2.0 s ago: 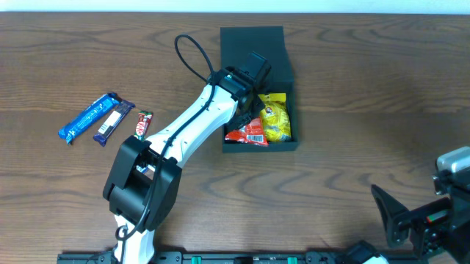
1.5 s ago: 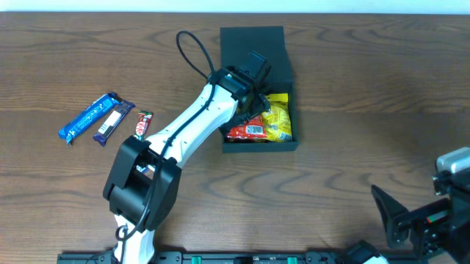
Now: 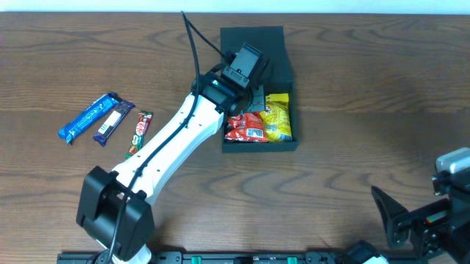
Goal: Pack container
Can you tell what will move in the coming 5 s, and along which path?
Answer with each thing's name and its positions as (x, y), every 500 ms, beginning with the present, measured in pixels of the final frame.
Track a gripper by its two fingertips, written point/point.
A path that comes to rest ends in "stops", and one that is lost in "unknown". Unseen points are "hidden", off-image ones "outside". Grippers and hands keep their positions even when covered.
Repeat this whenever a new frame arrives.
robot's left gripper: (250, 98)/(251, 98) (252, 123)/(252, 123) (251, 126)/(251, 126) (196, 69)/(197, 69) (80, 77)/(93, 81) (55, 96)/(88, 103) (66, 92)/(94, 105) (75, 101)/(101, 113) (83, 104)/(106, 115) (91, 110)/(106, 117) (93, 111)/(104, 116)

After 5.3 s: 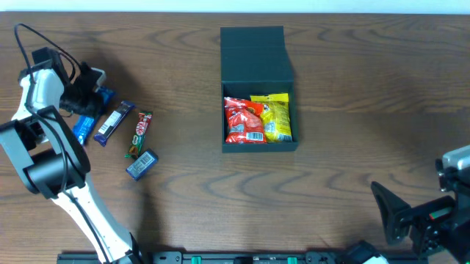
long bright blue cookie pack: (93, 117) (138, 81) (240, 96) (252, 112) (240, 114) (236, 116) (235, 118) (233, 118) stops
robot's left gripper: (92, 107)/(104, 109) (137, 70)/(150, 64) (242, 93)/(256, 93) (237, 99)/(250, 98) (230, 104)/(243, 103) (228, 105)/(241, 104) (227, 110)/(240, 109) (223, 110)/(247, 108) (237, 97)/(238, 97) (227, 126)/(228, 126) (225, 133)/(226, 133)
robot's right gripper: (373, 183)/(433, 162) (375, 179)/(436, 159) (391, 192)/(454, 171) (396, 199)/(458, 177) stops

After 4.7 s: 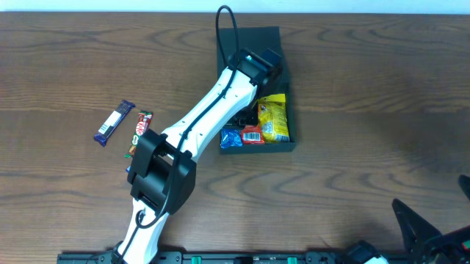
robot's left gripper: (227, 127)/(227, 127) (225, 133)/(226, 133) (225, 133)/(226, 133) (231, 125)/(232, 125) (235, 143)/(236, 143) (235, 142)/(235, 143) (232, 141)/(233, 141) (231, 141)/(232, 141) (205, 101)/(211, 101) (96, 93)/(105, 90) (97, 102)/(116, 104)

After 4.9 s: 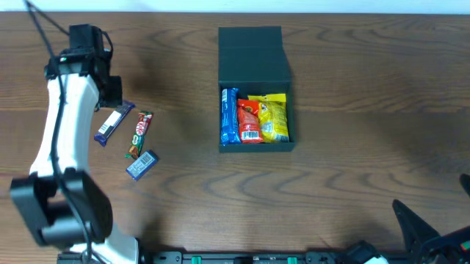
dark blue chocolate bar: (114, 122) (114, 122) (114, 122) (114, 122) (114, 122) (114, 122) (114, 123) (115, 123) (115, 119) (123, 99) (212, 95)
robot's left gripper: (94, 100)/(110, 100) (104, 102)/(127, 109) (103, 100)/(130, 109) (106, 105)/(132, 112) (107, 113)/(131, 119) (104, 117)/(127, 123) (108, 119)/(128, 124) (111, 119)/(125, 123) (112, 118)/(120, 120) (120, 95)/(128, 95) (220, 79)/(230, 79)
robot's right gripper: (395, 201)/(457, 177) (395, 201)/(457, 177) (395, 201)/(457, 177) (395, 200)/(458, 176) (395, 200)/(458, 176) (396, 199)/(460, 176) (396, 199)/(460, 176) (396, 199)/(460, 176) (396, 199)/(460, 176) (400, 194)/(465, 172) (414, 199)/outside

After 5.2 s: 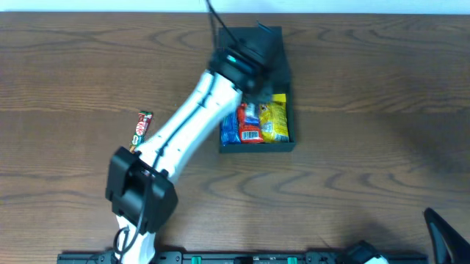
dark blue chocolate bar: (253, 100) (253, 106) (240, 105) (242, 114) stops
robot's left gripper: (250, 94)/(260, 93) (245, 101)/(254, 99) (235, 103)/(244, 102) (235, 113)/(250, 110) (233, 111)/(251, 109) (164, 94)/(191, 97) (113, 137)/(153, 136) (122, 134)/(158, 135) (121, 136)/(154, 137) (125, 133)/(154, 135) (130, 135)/(153, 136)
robot's right gripper: (427, 208)/outside (423, 213)/outside (418, 217)/outside (418, 218)/outside (418, 218)/outside (416, 219)/outside (410, 220)/outside (399, 215)/(462, 182) stops

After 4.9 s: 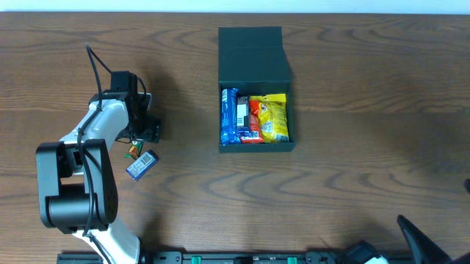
red and green KitKat bar: (140, 135) (141, 135) (141, 134) (136, 122) (209, 108) (260, 110) (264, 122) (260, 123) (255, 117) (252, 117) (250, 116)
robot's left gripper: (128, 134)/(155, 136) (134, 135)/(149, 136) (138, 135)/(145, 136) (131, 121)/(137, 121) (191, 80)/(198, 79) (262, 102)/(269, 102) (254, 123)/(260, 122) (252, 120)/(258, 119) (249, 116)/(254, 115) (245, 104)/(263, 103) (217, 86)/(230, 88)
robot's right gripper: (399, 215)/(462, 182) (399, 215)/(462, 182) (399, 215)/(462, 182) (399, 215)/(461, 182) (397, 217)/(458, 183) (397, 217)/(458, 183) (395, 219)/(454, 184) stops

